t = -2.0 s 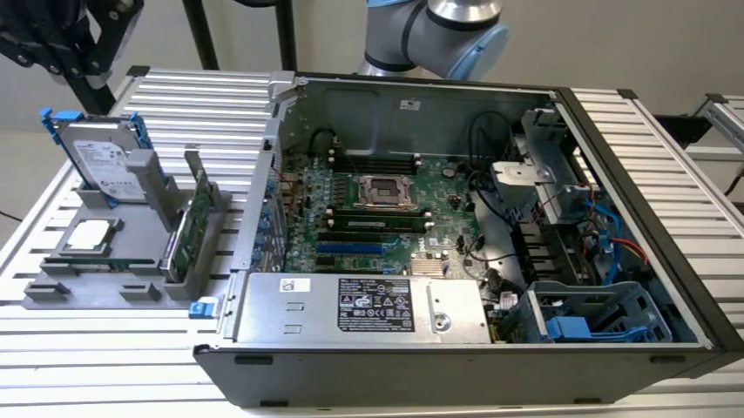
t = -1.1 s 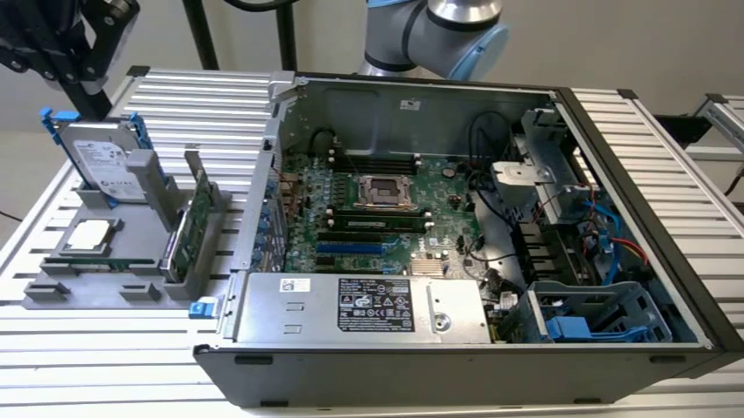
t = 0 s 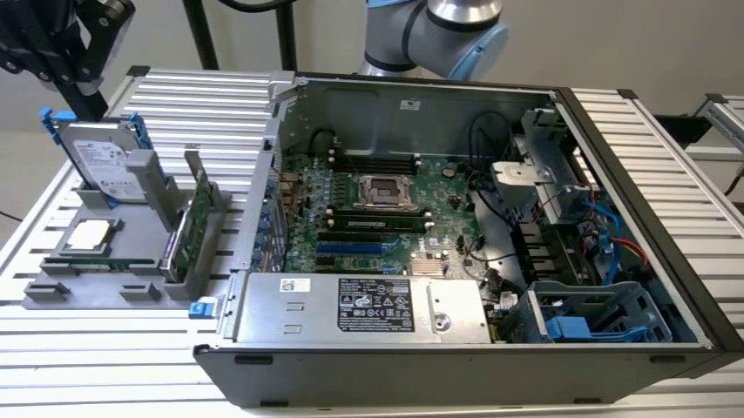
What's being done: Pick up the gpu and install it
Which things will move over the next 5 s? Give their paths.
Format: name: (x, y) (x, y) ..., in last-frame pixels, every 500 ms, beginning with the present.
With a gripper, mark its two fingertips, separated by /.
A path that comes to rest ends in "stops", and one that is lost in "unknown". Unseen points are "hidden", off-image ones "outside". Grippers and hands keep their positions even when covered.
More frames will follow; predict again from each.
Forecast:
black two-finger gripper: (91, 121)/(99, 121) (87, 121)/(95, 121) (87, 121)/(95, 121) (82, 120)/(97, 121) (75, 119)/(101, 121) (65, 116)/(110, 120) (63, 116)/(112, 121) (65, 119)/(113, 123) (67, 122)/(115, 127) (70, 124)/(117, 128) (73, 125)/(120, 130)

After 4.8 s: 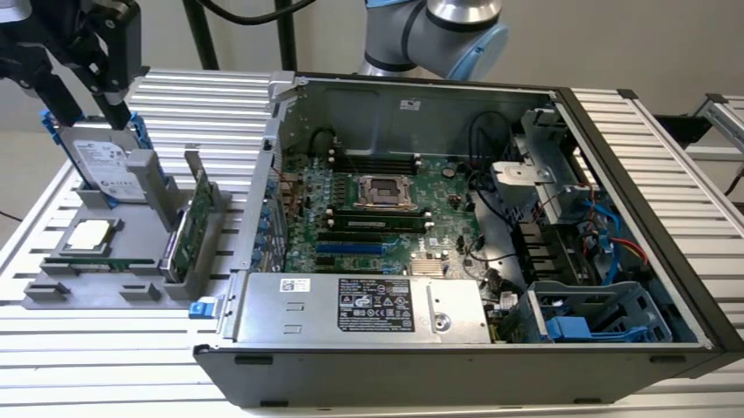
black two-finger gripper: (72, 124)/(119, 129) (75, 127)/(121, 131) (77, 129)/(123, 134) (80, 132)/(126, 136) (82, 134)/(128, 138) (85, 135)/(130, 140) (87, 137)/(132, 142) (89, 139)/(134, 143) stops

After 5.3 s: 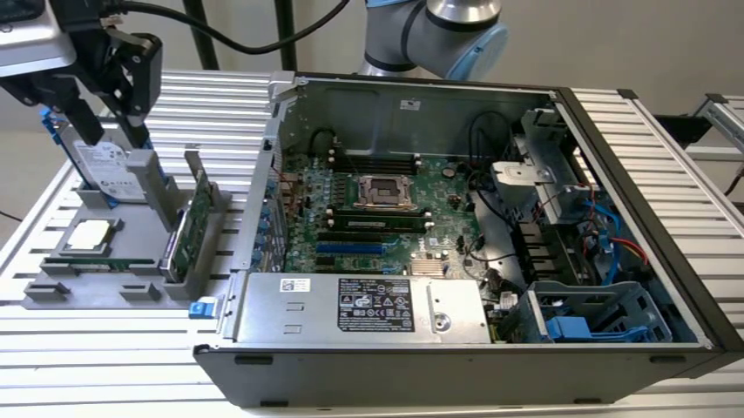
black two-finger gripper: (94, 143)/(138, 147) (96, 145)/(140, 150) (97, 147)/(141, 152) (99, 148)/(143, 153) (101, 149)/(145, 154) (103, 151)/(146, 154) (106, 151)/(148, 156) (107, 153)/(149, 157) (109, 155)/(151, 159) stops

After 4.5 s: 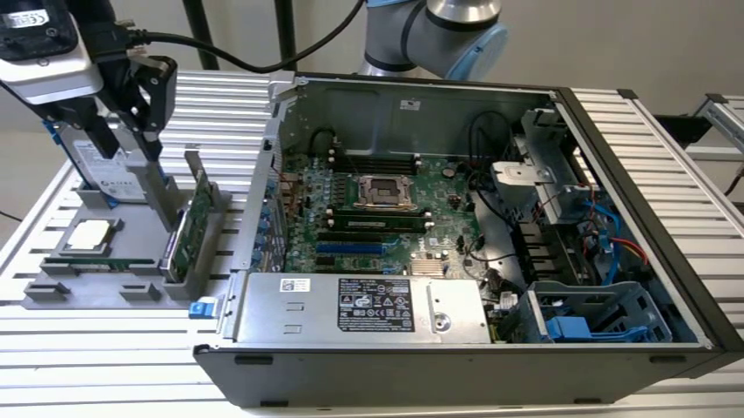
black two-finger gripper: (110, 157)/(152, 161) (112, 159)/(153, 163) (113, 161)/(154, 165) (115, 163)/(156, 166) (116, 164)/(157, 168) (118, 167)/(158, 170) (119, 169)/(160, 172) (121, 171)/(162, 174) (123, 172)/(163, 176) stops

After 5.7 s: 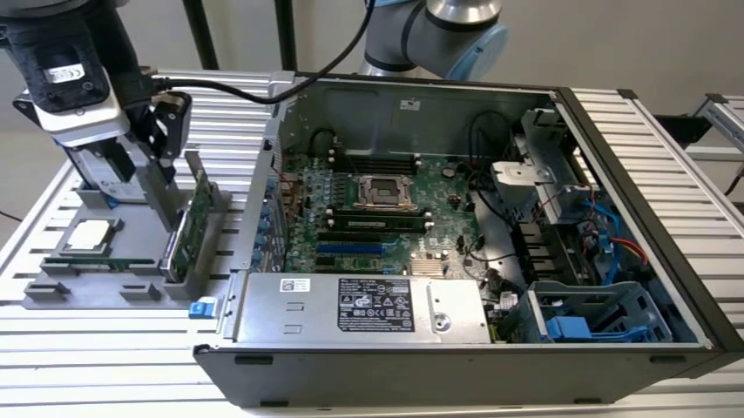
black two-finger gripper: (127, 181)/(167, 183) (128, 184)/(169, 186) (130, 186)/(171, 188) (131, 188)/(172, 190) (133, 191)/(173, 194) (134, 194)/(174, 196) (136, 196)/(175, 198) (136, 199)/(176, 201) (138, 201)/(176, 203) stops

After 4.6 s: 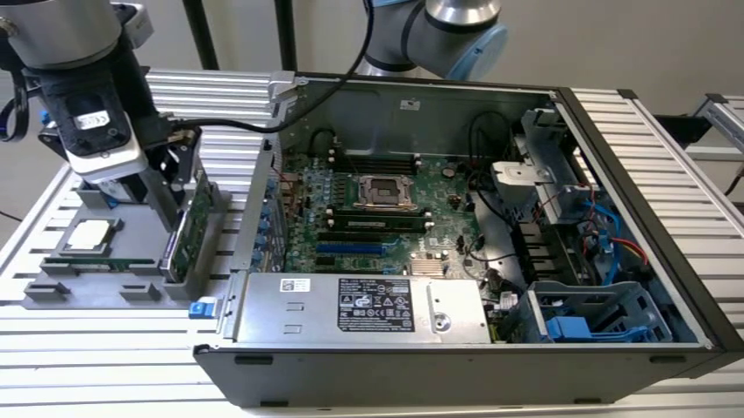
black two-finger gripper: (139, 203)/(178, 206) (141, 206)/(179, 208) (142, 208)/(180, 210) (143, 210)/(181, 212) (144, 213)/(183, 214) (146, 215)/(184, 217) (147, 218)/(185, 219) (149, 220)/(186, 221) (150, 222)/(187, 224) stops

